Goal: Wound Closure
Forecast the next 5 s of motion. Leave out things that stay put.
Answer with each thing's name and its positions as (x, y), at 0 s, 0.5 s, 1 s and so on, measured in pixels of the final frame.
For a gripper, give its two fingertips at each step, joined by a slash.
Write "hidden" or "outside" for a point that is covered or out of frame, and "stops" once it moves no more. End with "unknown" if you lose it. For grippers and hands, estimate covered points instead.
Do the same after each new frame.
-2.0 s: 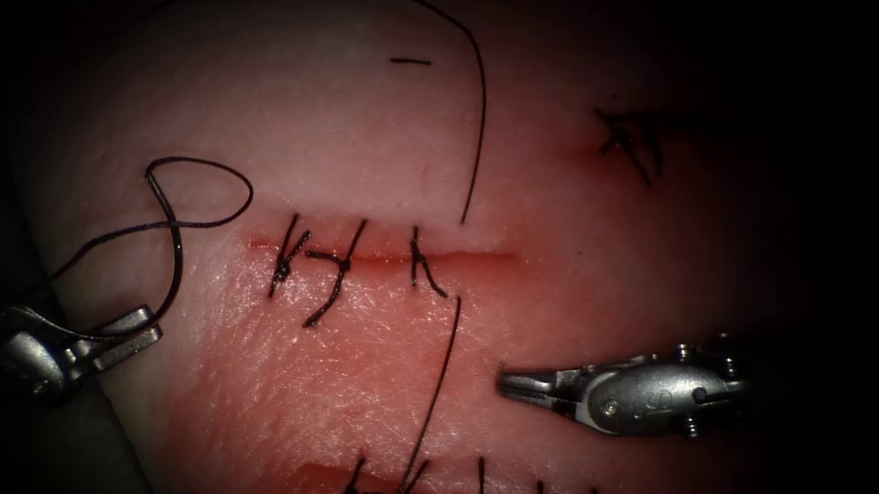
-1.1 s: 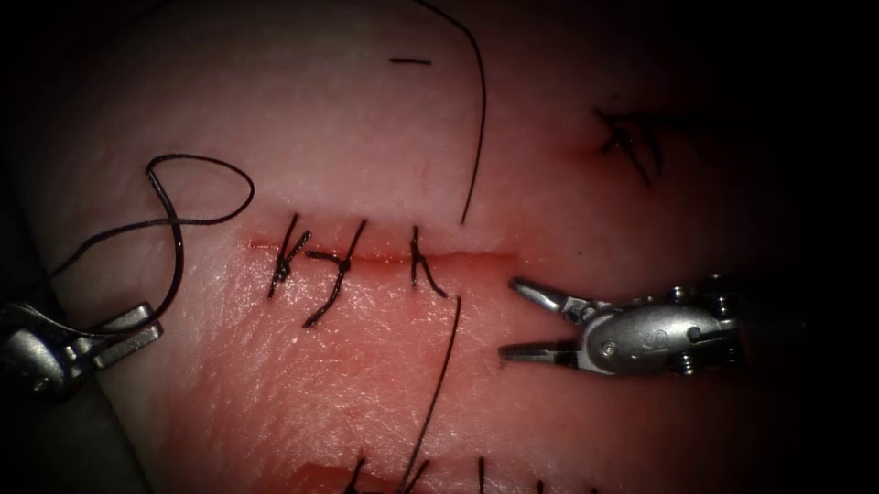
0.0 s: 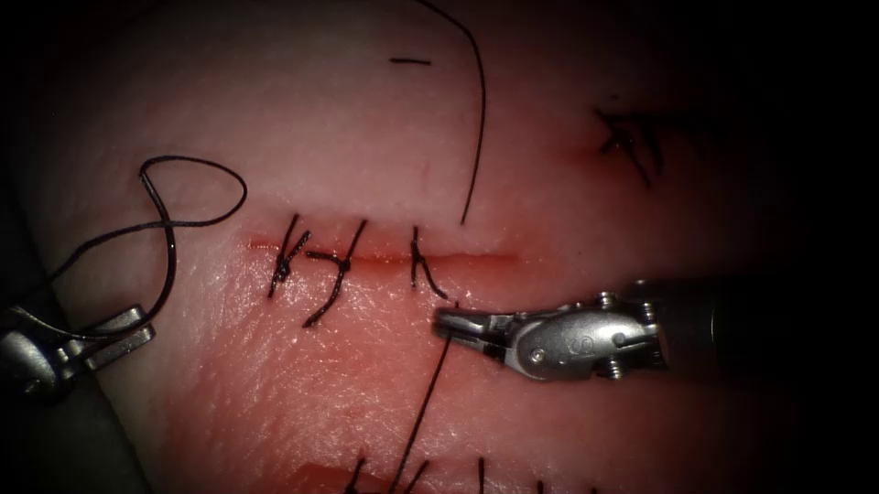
black suture thread: (438, 370) (446, 383) (439, 406) (434, 408) (428, 410) (437, 412) stops
right gripper: (435, 317)/(434, 327) (435, 347)/(434, 357) (416, 424)/(415, 435) outside outside outside outside (530, 414)/(517, 464) (522, 327)/(506, 390) (489, 307)/(478, 374) (458, 302)/(451, 362)

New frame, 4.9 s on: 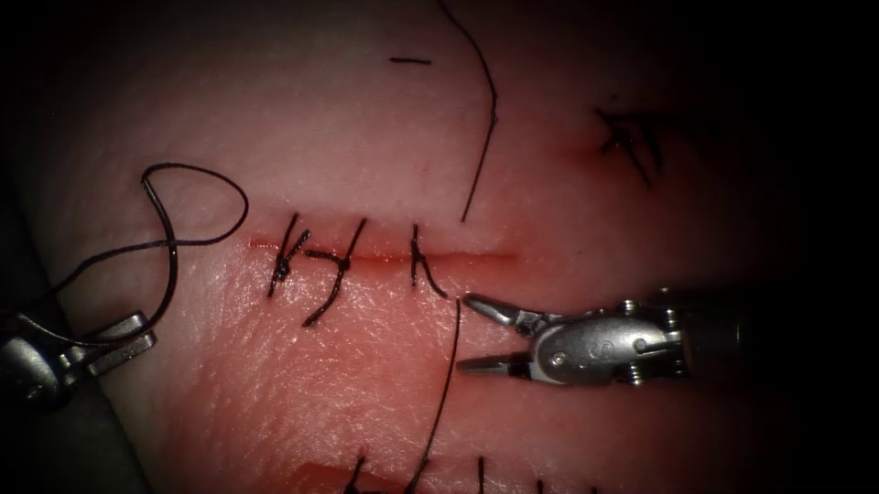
black suture thread: (438, 412) (426, 412) (412, 420) (418, 441) (429, 453) (426, 454) (422, 454) (419, 454) (420, 454) (424, 454) (430, 454)
right gripper: (464, 298)/(456, 365) (433, 321)/(431, 350) (434, 344)/(432, 354) (424, 401)/(423, 409) (415, 478)/(414, 480) outside outside outside outside outside outside

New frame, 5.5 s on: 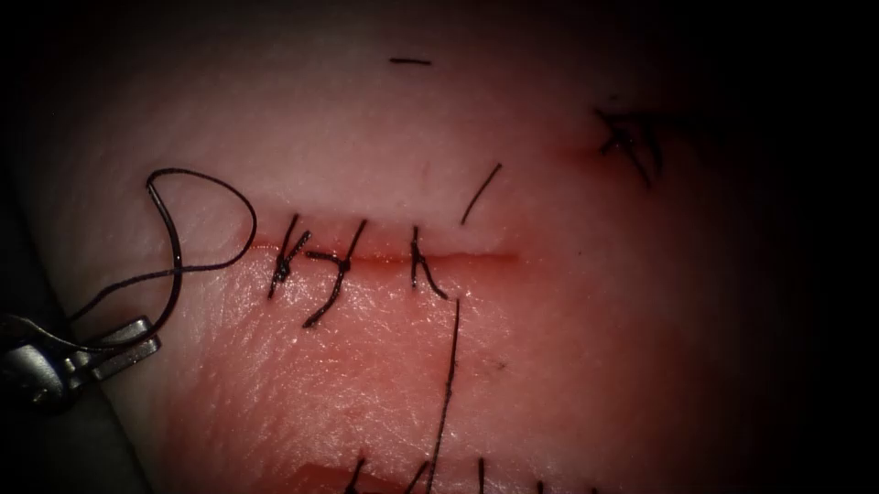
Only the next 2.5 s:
curved suture needle: (172, 302) (178, 303) (184, 304) stops
left gripper: (147, 322)/(159, 344) (153, 325)/(166, 347) (160, 327)/(172, 349) stops
right gripper: outside outside outside (573, 237)/(527, 287) (568, 213)/(523, 259) (564, 199)/(521, 243)

